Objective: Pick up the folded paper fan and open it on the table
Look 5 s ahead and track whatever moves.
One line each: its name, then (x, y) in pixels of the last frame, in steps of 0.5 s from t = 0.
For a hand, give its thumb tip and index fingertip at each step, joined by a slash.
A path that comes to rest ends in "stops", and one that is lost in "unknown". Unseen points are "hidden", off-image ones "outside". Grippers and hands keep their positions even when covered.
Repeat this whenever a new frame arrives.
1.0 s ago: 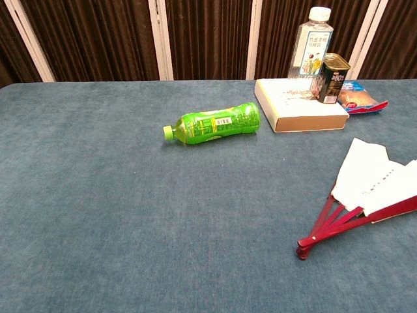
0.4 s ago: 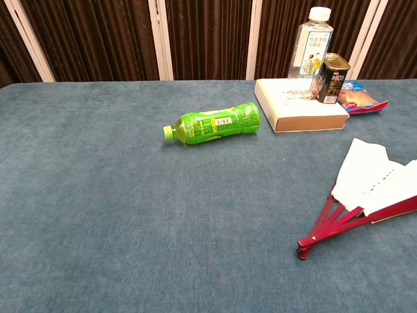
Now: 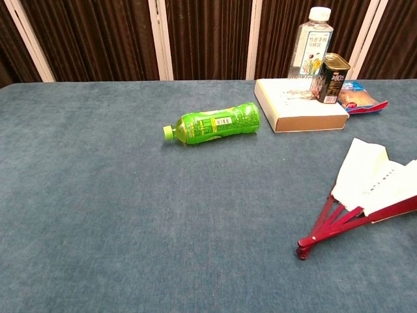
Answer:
red and white paper folding fan: (367, 190) (367, 190) (367, 190) (367, 190) (367, 190) (367, 190) (364, 179) (360, 162) (339, 113) (259, 55) (182, 47)
right robot hand: outside (416, 203)/(403, 164) (409, 223)/(390, 186) (401, 224)/(386, 194) (391, 227)/(382, 205) (377, 221)/(382, 206) (381, 190)/(379, 181) (375, 163)/(373, 154) (358, 97)/(360, 85) (269, 32)/(276, 14) (187, 19)/(198, 0)

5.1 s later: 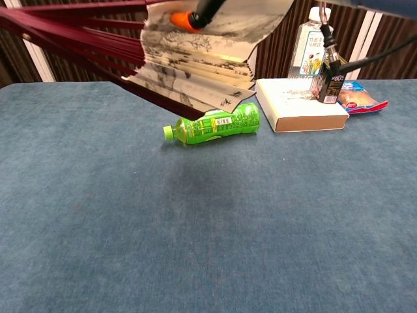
red and white paper folding fan: (166, 48) (169, 37) (174, 40) (173, 40) (174, 33) (161, 23) (161, 30) (160, 60) (144, 107) (141, 141) (143, 149)
left robot hand: outside (90, 147)/(93, 80) (150, 122)/(137, 65) (173, 108)/(157, 70) (155, 91)/(138, 70) (103, 76)/(86, 56) (59, 65)/(41, 47) (33, 75)/(18, 61) (15, 91)/(10, 77) (7, 104)/(8, 89) outside
right robot hand: (171, 18)/(182, 0) (171, 0)/(181, 0) (172, 1)/(182, 0) (177, 0)/(187, 0) (201, 0)/(210, 0) (227, 1)/(235, 0) (247, 11)/(251, 4) (267, 50)/(255, 15) (307, 91)/(274, 31) (356, 100)/(324, 46) (378, 101)/(347, 47)

